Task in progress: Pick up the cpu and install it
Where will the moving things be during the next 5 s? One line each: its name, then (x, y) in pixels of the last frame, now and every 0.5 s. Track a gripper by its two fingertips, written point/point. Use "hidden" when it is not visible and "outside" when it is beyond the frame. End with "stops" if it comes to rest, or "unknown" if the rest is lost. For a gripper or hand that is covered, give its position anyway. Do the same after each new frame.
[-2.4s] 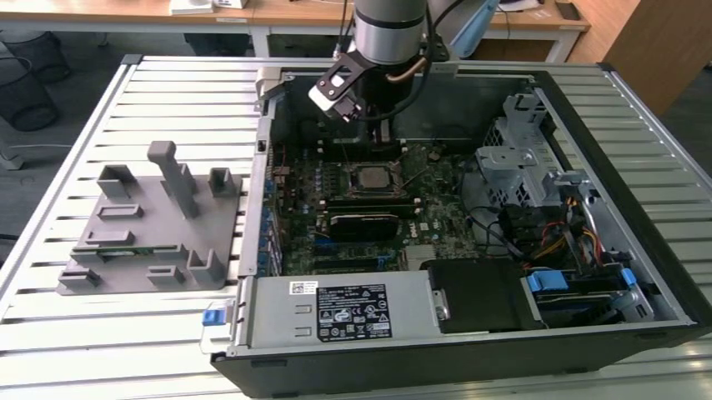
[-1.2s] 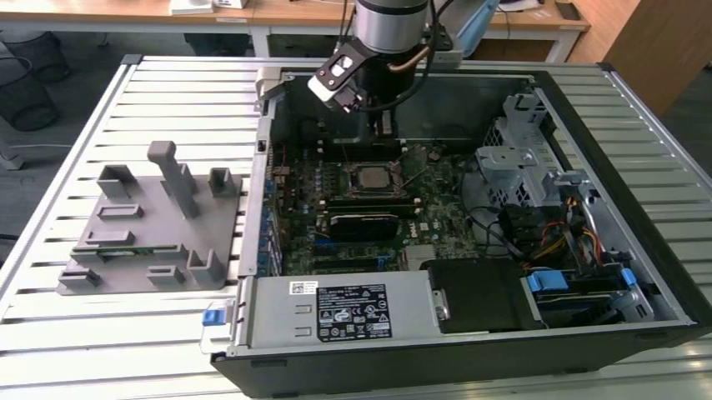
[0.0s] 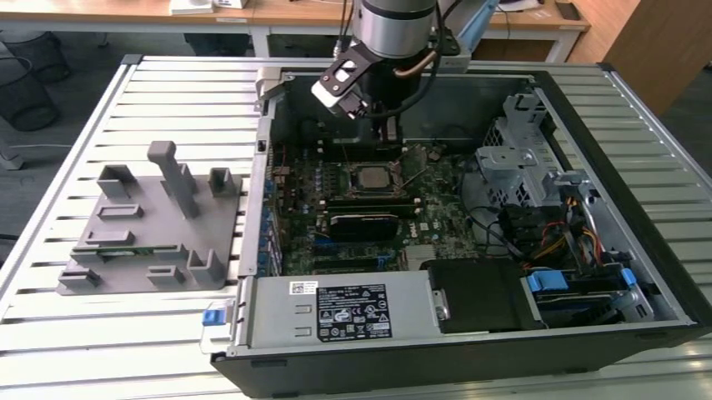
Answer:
gripper: (381, 157)/(381, 156) (389, 156)/(389, 155) (391, 150)/(391, 150) (398, 149)/(398, 149) (406, 147)/(406, 147) (412, 148)/(412, 148) (416, 149)/(415, 149) (421, 149)/(421, 149) (424, 149)/(424, 149) stops

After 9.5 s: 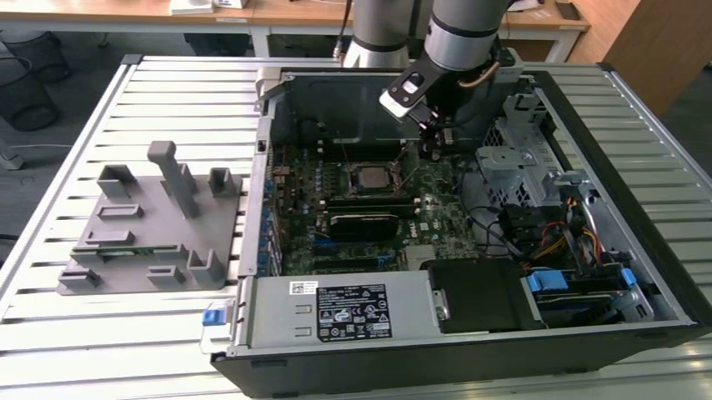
metal CPU socket lever: (409, 174) (408, 174) (407, 174) (406, 173) (405, 173) (404, 173) (402, 172) (398, 171) (397, 171) stops
gripper: (425, 157)/(425, 157) (424, 157)/(424, 157) (420, 157)/(420, 157) (419, 157)/(419, 157) (418, 157)/(418, 157) (418, 158)/(418, 157) (417, 158)/(417, 157) (409, 159)/(409, 158) stops

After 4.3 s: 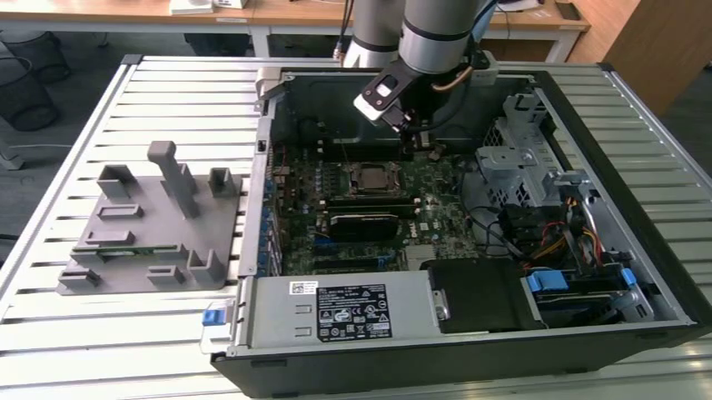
metal CPU socket lever: (396, 171) (393, 171) (391, 172) (388, 172) (386, 173) (383, 174) (380, 177) (378, 181) (377, 183) stops
gripper: (405, 159)/(405, 159) (405, 159)/(405, 159) (403, 160)/(403, 159) (397, 160)/(397, 160) (386, 161)/(386, 160) (381, 162)/(381, 162) (373, 164)/(373, 164) (365, 167)/(365, 167) (362, 169)/(362, 169) stops

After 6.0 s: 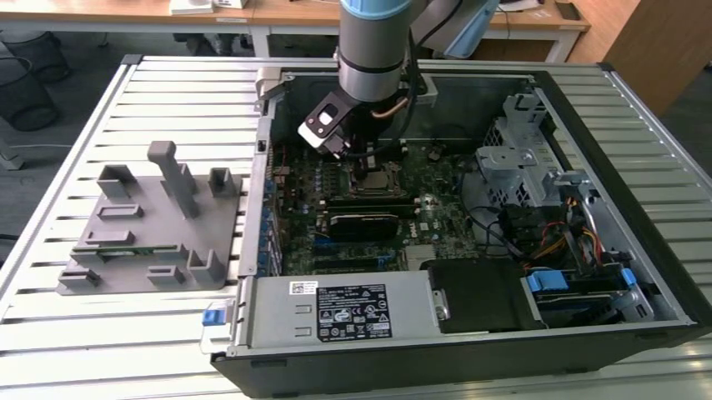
gripper: (360, 177)/(360, 176) (360, 178)/(360, 178) (363, 178)/(363, 178) (365, 177)/(365, 177) (365, 172)/(365, 172) (368, 173)/(368, 173) (373, 173)/(373, 173) (377, 173)/(377, 173) (378, 173)/(378, 173) (378, 171)/(378, 170) (379, 164)/(379, 163)

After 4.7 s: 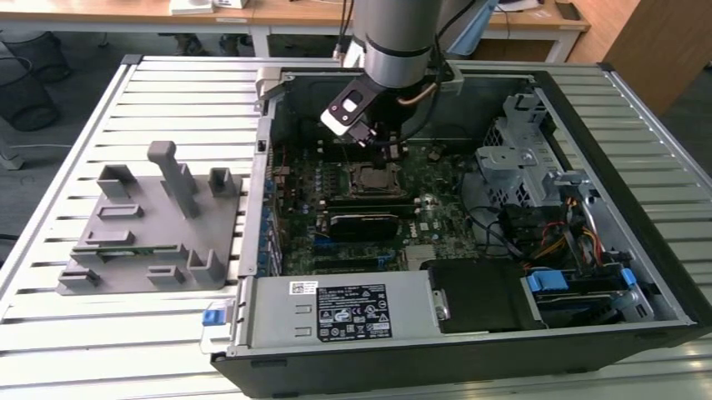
gripper: (378, 168)/(378, 168) (380, 160)/(379, 160) (381, 151)/(381, 151) (382, 143)/(382, 143) stops

